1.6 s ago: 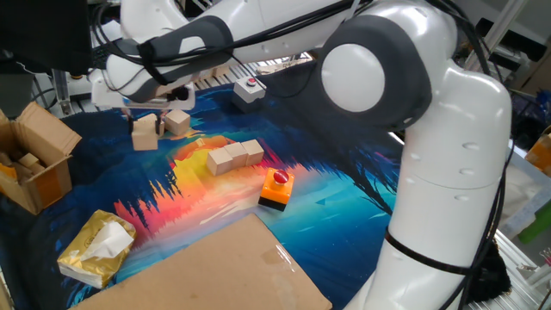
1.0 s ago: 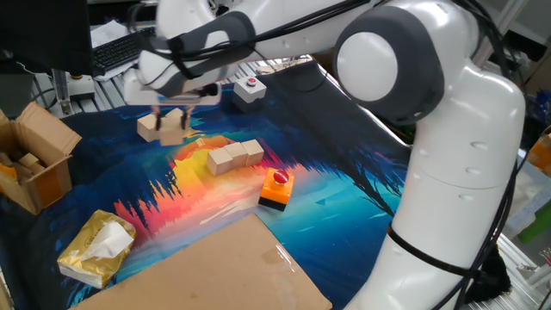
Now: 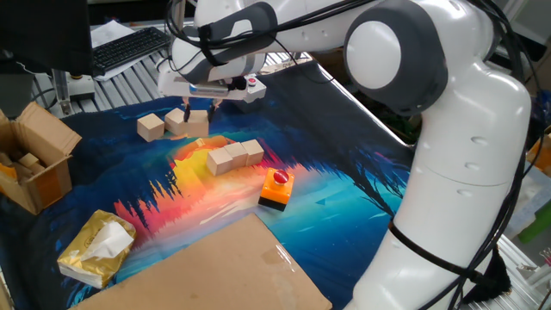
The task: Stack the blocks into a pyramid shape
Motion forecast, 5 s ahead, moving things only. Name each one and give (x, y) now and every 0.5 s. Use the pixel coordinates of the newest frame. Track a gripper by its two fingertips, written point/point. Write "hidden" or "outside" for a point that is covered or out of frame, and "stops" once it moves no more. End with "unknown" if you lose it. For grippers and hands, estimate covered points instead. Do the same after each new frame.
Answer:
wooden cube block: (197, 123) (207, 122) (217, 122) (227, 122) (232, 123) (235, 127) (241, 135) (246, 140) stops
gripper: (206, 121)/(189, 121) (207, 121)/(190, 121) (223, 120)/(206, 120) (239, 120)/(224, 121) (240, 121)/(225, 122) (241, 122)/(225, 122) (245, 126)/(229, 127) (255, 138)/(240, 140) stops

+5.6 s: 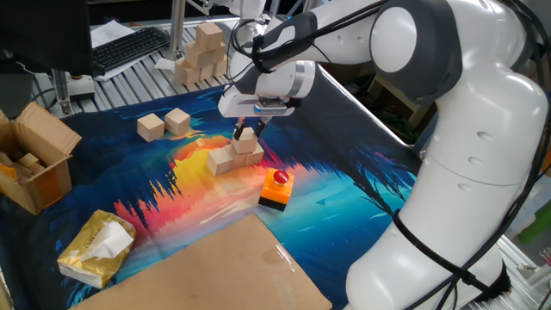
gripper: (253, 138)/(239, 139) (253, 139)/(239, 140) (253, 139)/(239, 140) (253, 139)/(239, 140) (257, 138)/(234, 140) (259, 138)/(231, 140) (262, 128)/(232, 130) (261, 123)/(229, 121) (253, 126)/(221, 120) (242, 133)/(211, 123) (237, 136)/(208, 124)

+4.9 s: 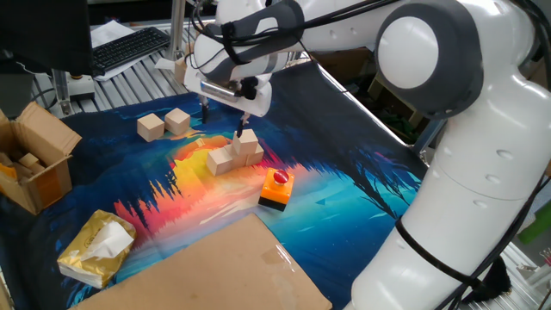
gripper: (238, 135)/(208, 124) (237, 136)/(207, 125) (236, 136)/(206, 124) (234, 137)/(205, 124) (218, 138)/(190, 124) (196, 131)/(170, 116) (182, 130)/(158, 114) (183, 130)/(158, 115) (182, 130)/(156, 115) (176, 128)/(153, 111) (168, 127)/(146, 110)

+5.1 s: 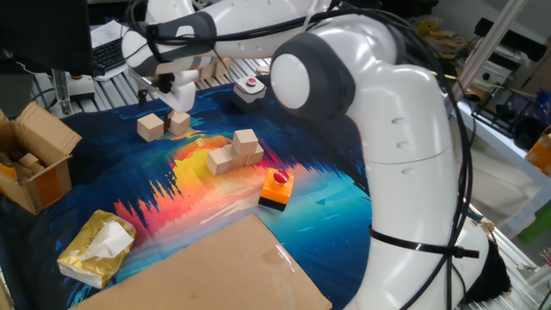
gripper: (165, 127)/(143, 110) (163, 128)/(141, 110) (162, 129)/(141, 111) (160, 130)/(140, 112) (160, 132)/(140, 114) (161, 133)/(140, 115) (162, 134)/(141, 117) (162, 134)/(141, 117) (162, 134)/(141, 117) (158, 131)/(144, 120) (161, 128)/(149, 119)

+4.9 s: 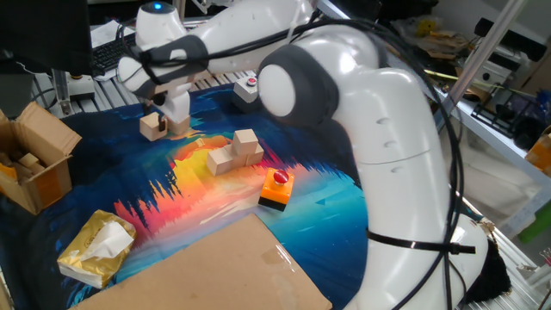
wooden cube block: (153, 127) (169, 122) (174, 122) (187, 124) (188, 124) (190, 124) (195, 125) (202, 126) (210, 128) (219, 132) (221, 135)
gripper: (160, 129)/(149, 120) (177, 124)/(166, 115) (186, 126)/(175, 116) (194, 126)/(182, 117) (195, 127)/(186, 117) (196, 127)/(188, 117) (197, 130)/(189, 120) (199, 131)/(191, 121) (212, 133)/(203, 122) (224, 135)/(216, 124) (227, 138)/(219, 127)

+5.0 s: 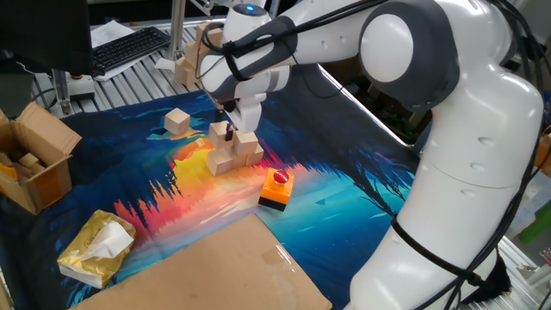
wooden cube block: (221, 135) (224, 137) (226, 140) (228, 142) (229, 143) stops
gripper: (227, 138)/(219, 127) (229, 141)/(221, 130) (232, 143)/(223, 132) (233, 145)/(225, 134) (234, 147)/(225, 136) (235, 150)/(227, 139) (236, 151)/(228, 140) (236, 151)/(228, 140) (239, 156)/(224, 135) (244, 147)/(225, 127) (246, 142)/(223, 124)

